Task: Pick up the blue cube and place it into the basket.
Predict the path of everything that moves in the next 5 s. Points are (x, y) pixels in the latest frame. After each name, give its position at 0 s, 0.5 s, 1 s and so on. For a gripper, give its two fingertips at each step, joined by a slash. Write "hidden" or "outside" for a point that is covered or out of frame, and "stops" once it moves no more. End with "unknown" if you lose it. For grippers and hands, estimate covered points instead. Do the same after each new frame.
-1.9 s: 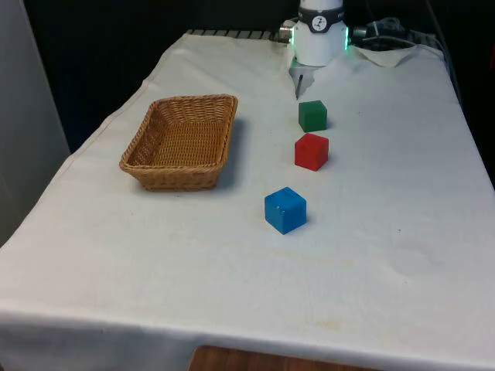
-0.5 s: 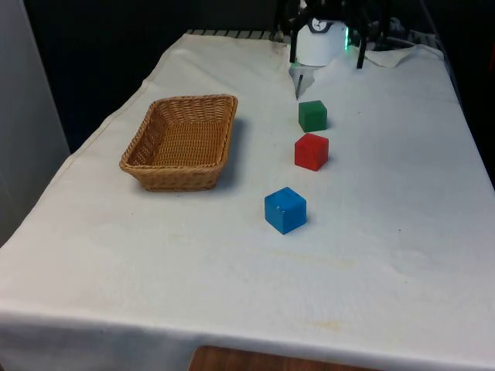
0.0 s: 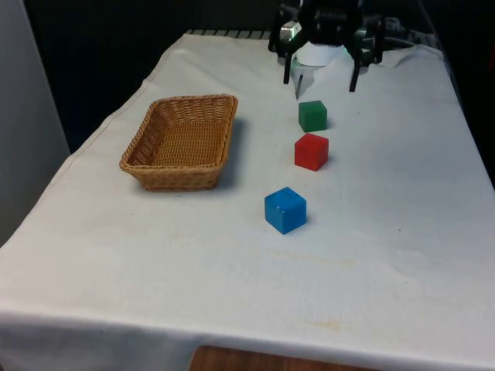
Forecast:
black two-finger gripper: (285, 83)/(352, 91) (282, 107)/(346, 115) (276, 120)/(340, 126) (271, 134)/(334, 138) (270, 151)/(330, 151) (270, 169)/(327, 166) (270, 187)/(323, 180) (264, 201)/(314, 192) (256, 210)/(300, 199) (259, 216)/(289, 202) (259, 216)/(289, 202)

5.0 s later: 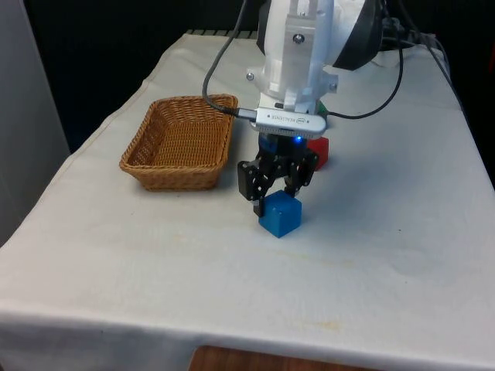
blue cube: (280, 213) (279, 204) (279, 187) (275, 171) (270, 155) (261, 134) (253, 118) (242, 104) (229, 91) (215, 83) (201, 82)
black two-finger gripper: (259, 216)/(289, 202) (258, 206)/(288, 190) (258, 189)/(288, 173) (254, 173)/(284, 158) (249, 157)/(279, 143) (240, 136)/(271, 122) (232, 120)/(264, 107) (222, 106)/(253, 94) (209, 93)/(240, 81) (196, 83)/(228, 73) (183, 83)/(213, 73)

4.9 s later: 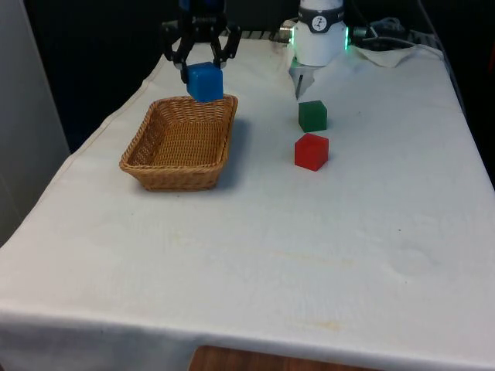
blue cube: (204, 82) (189, 83) (177, 83) (178, 87) (179, 105) (181, 124) (182, 139) (182, 140) stops
black two-finger gripper: (186, 83)/(217, 73) (171, 83)/(201, 73) (159, 83)/(189, 73) (160, 87)/(190, 77) (162, 105)/(191, 95) (164, 123)/(192, 114) (165, 137)/(194, 128) (161, 132)/(197, 125) (157, 128)/(201, 122) (153, 117)/(202, 111) (148, 97)/(201, 90)

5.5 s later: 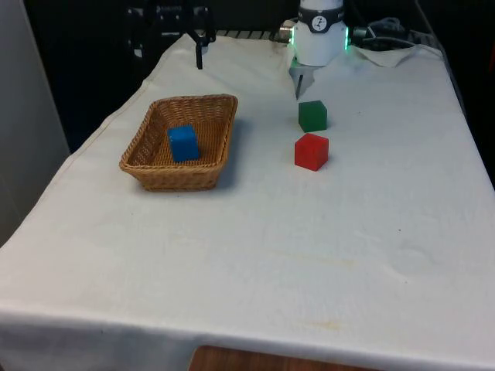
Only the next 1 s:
black two-finger gripper: (144, 77)/(200, 69) (148, 56)/(207, 49) (155, 41)/(217, 33)

